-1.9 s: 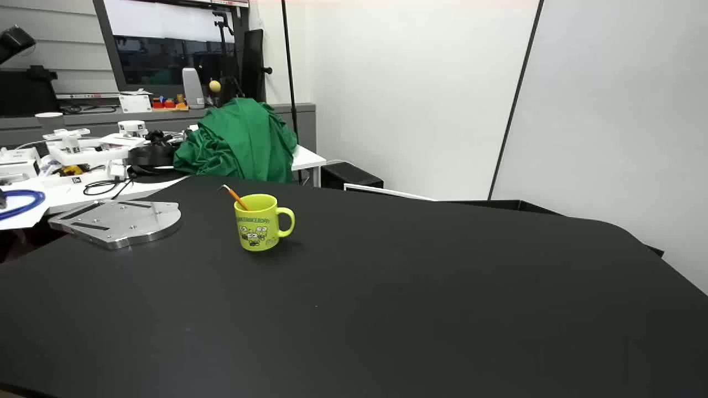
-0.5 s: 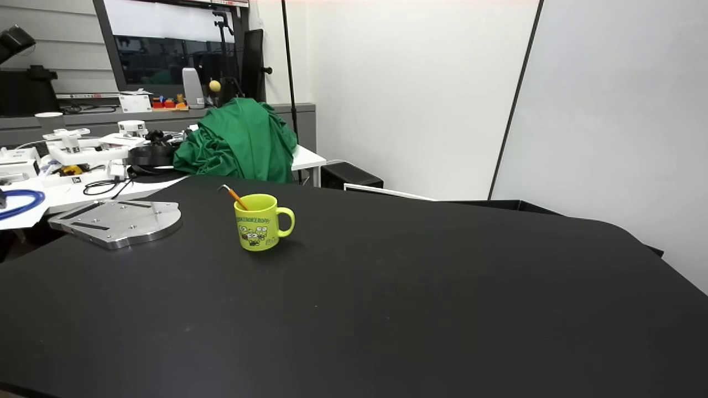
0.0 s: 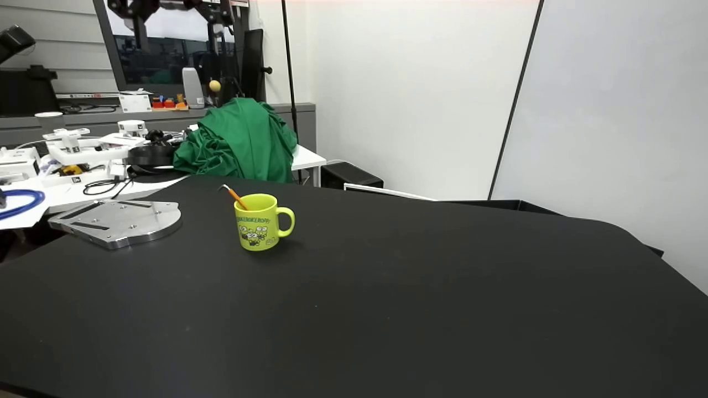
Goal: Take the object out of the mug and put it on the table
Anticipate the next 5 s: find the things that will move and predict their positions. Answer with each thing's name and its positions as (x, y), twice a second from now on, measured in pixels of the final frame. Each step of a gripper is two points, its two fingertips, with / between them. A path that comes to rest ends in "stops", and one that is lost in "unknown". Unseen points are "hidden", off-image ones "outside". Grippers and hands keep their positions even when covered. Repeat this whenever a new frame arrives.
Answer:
gripper: (212, 54)/(147, 51) (219, 80)/(159, 82) (239, 99)/(197, 103) (245, 107)/(224, 111) (234, 126)/(231, 130) (229, 134)/(227, 139) (229, 134)/(227, 139) (227, 142)/(225, 147) (227, 166)/(224, 171) (227, 179)/(221, 186) (228, 180)/(219, 191)

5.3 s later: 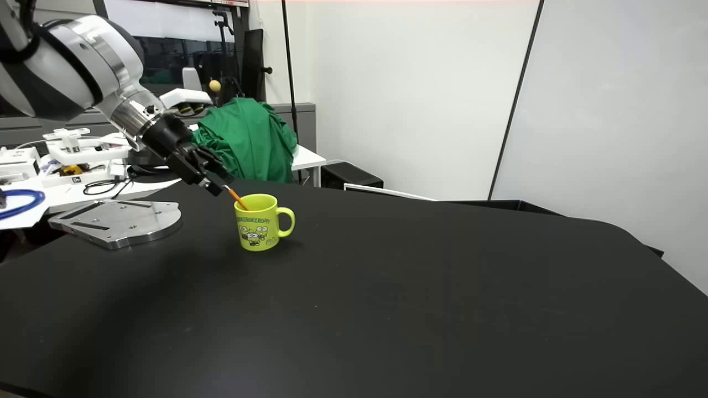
orange pencil-like hook tool: (248, 211) (248, 211) (248, 211) (248, 211) (247, 210) (246, 199) (246, 179) (252, 146) (281, 158) (304, 211) (309, 245)
gripper: (230, 181)/(219, 192) (232, 184)/(219, 197) (233, 192)/(225, 200) (230, 199)/(229, 200) (230, 197)/(229, 199) (228, 188)/(227, 189) (224, 158)/(224, 159) (234, 127)/(233, 127) (263, 139)/(262, 139) (292, 191)/(291, 192) (299, 217)/(298, 219)

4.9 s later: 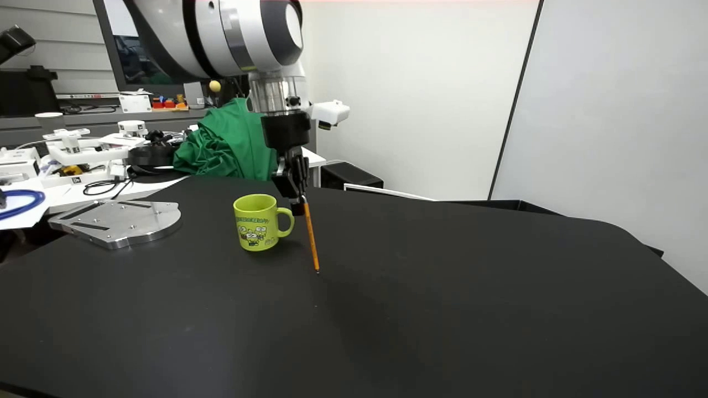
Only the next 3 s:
orange pencil-like hook tool: (311, 237) (305, 260) (308, 274) (315, 291) (311, 300) (308, 307) (310, 312)
gripper: (300, 212)/(299, 213) (299, 229)/(298, 231) (302, 235)/(301, 237) (317, 260)/(316, 263) (311, 271)/(310, 273) (311, 269)/(306, 277) (300, 236)/(288, 258)

